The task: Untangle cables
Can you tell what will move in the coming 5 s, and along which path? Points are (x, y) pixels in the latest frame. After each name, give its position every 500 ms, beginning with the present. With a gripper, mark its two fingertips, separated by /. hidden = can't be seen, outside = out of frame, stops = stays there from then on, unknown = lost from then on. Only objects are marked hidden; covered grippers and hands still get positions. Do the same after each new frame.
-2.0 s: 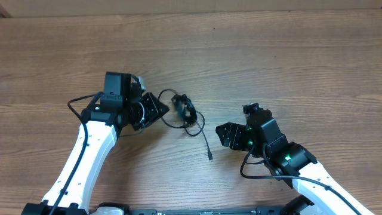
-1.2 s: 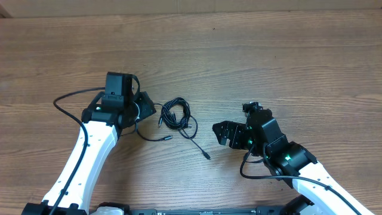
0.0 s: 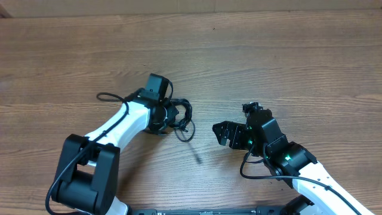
tangled black cable bundle: (179, 117) (189, 111) (193, 106) (190, 110) (192, 93) (192, 97) (192, 100) (178, 108) (167, 105) (167, 104) (173, 103)
robot's left gripper: (171, 119)/(171, 119) (180, 106)/(180, 106) (182, 104)/(182, 104) (184, 105)/(184, 105) (181, 84)/(181, 84) (190, 92)/(190, 92) (189, 93)/(190, 93) (177, 94)/(177, 94) (161, 91)/(161, 91) (164, 92)/(164, 92) (174, 95)/(174, 95)
robot's right gripper: (215, 127)/(238, 130) (198, 130)/(207, 126) (199, 133)/(207, 132) (186, 127)/(189, 125) (188, 149)/(190, 147) (201, 121)/(206, 121) (198, 126)/(202, 127) (193, 118)/(199, 124) (202, 125)/(214, 138) (188, 110)/(195, 119) (190, 116)/(193, 120)

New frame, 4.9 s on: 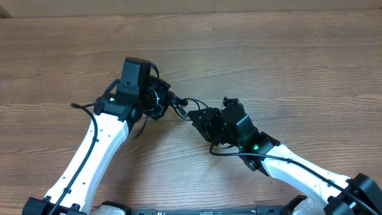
tangled black cable bundle: (172, 105) (176, 97) (187, 93) (204, 101) (202, 105) (203, 108) (205, 109) (207, 110) (206, 112) (206, 115) (205, 118)
robot's left gripper: (172, 94)/(172, 94) (177, 86)/(177, 86) (184, 87)/(184, 87) (198, 97)/(198, 97) (203, 99)/(203, 99) (204, 101)/(204, 101) (208, 102)/(208, 102) (198, 93)/(198, 93) (178, 92)/(188, 93) (185, 90)/(196, 95) (201, 95)/(211, 105)
robot's right gripper: (190, 114)/(194, 121) (197, 141)/(199, 142) (190, 141)/(200, 145) (202, 122)/(214, 124) (202, 121)/(213, 120) (211, 106)/(224, 112) (212, 95)/(217, 101) (215, 107)/(215, 107) (213, 111)/(213, 111) (222, 114)/(223, 114) (212, 113)/(212, 113)

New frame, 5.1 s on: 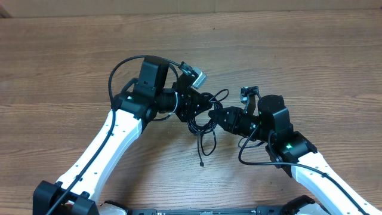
tangled black cable bundle: (205, 118) (205, 115) (202, 108) (194, 98) (196, 102) (197, 106) (200, 110) (204, 117) (201, 117) (190, 106) (185, 110)
robot's left gripper: (206, 100)/(211, 105) (207, 98)/(208, 99) (199, 88)/(199, 88) (192, 83)/(193, 83) (189, 83)/(190, 83) (182, 87)/(183, 87) (203, 99)/(203, 100) (208, 114)/(209, 115) (211, 114)/(211, 115) (192, 95)/(192, 96) (171, 95)/(172, 95)
robot's right gripper: (211, 114)/(211, 114) (207, 111)/(207, 111) (200, 118)/(209, 117) (198, 121)/(212, 113) (181, 140)/(190, 131) (191, 135)/(191, 135) (200, 130)/(200, 130) (204, 126)/(204, 126) (197, 124)/(207, 122) (195, 126)/(216, 121) (201, 134)/(221, 139)

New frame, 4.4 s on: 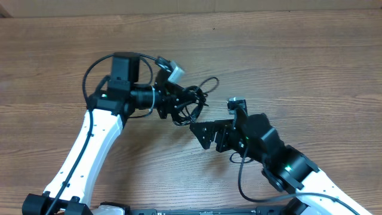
tangled black cable bundle: (191, 105) (186, 109) (181, 113) (177, 116) (180, 118) (179, 113) (177, 108) (181, 110) (183, 108) (178, 103) (173, 102)
robot's left gripper: (195, 97)/(195, 98) (174, 93)/(174, 92) (167, 111)/(167, 110) (167, 117)/(167, 117) (172, 120)/(172, 119) (170, 106)/(170, 106) (161, 102)/(161, 101) (177, 106)/(177, 105) (174, 99)/(174, 99) (171, 99)/(170, 98) (166, 88)/(168, 86)
robot's right gripper: (193, 126)/(214, 122) (202, 135)/(223, 136) (182, 138)/(204, 133) (180, 125)/(198, 117) (180, 129)/(181, 129) (194, 149)/(194, 149) (179, 152)/(201, 135) (181, 133)/(190, 128) (193, 145)/(193, 145) (206, 147)/(226, 143) (200, 126)/(228, 127)

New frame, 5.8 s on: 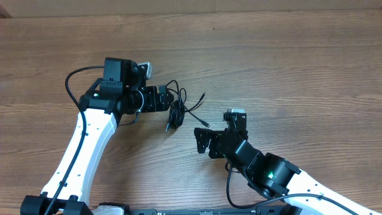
tangled black cable bundle: (179, 109) (178, 109) (178, 110) (177, 116) (177, 125) (182, 128) (186, 131) (187, 137) (188, 141) stops
robot's left gripper: (149, 100)/(172, 97) (151, 107)/(167, 102) (166, 104)/(182, 105) (172, 109)/(172, 109) (174, 121)/(175, 121) (180, 125)/(180, 126) (183, 127)/(184, 127) (184, 120)/(188, 125) (186, 118)/(188, 121) (173, 111)/(182, 112) (181, 111)/(181, 111)
robot's right gripper: (198, 130)/(225, 131) (199, 131)/(226, 131) (202, 135)/(230, 135) (203, 134)/(230, 135) (201, 116)/(219, 125) (193, 113)/(206, 132) (195, 115)/(198, 121) (201, 121)/(201, 121) (199, 128)/(199, 128) stops

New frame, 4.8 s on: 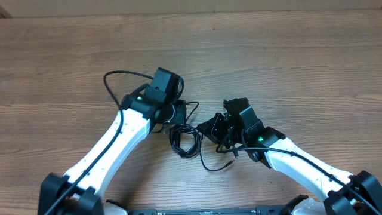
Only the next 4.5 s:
tangled black cable bundle: (189, 140) (189, 140) (188, 138) (187, 135) (186, 132) (186, 132) (186, 132) (187, 131) stops
robot's left gripper: (175, 113)/(182, 113) (190, 112)/(190, 112) (195, 121)/(195, 121) (195, 121)/(195, 121) (149, 105)/(156, 105) (140, 101)/(155, 101) (134, 99)/(160, 99) stops
robot's right gripper: (199, 128)/(199, 128) (198, 126)/(198, 126) (198, 123)/(200, 125) (200, 113)/(210, 126) (197, 109)/(210, 124) (194, 110)/(213, 125) (208, 132)/(228, 149) (224, 127)/(224, 127) (238, 92)/(243, 97) (221, 84)/(246, 97)

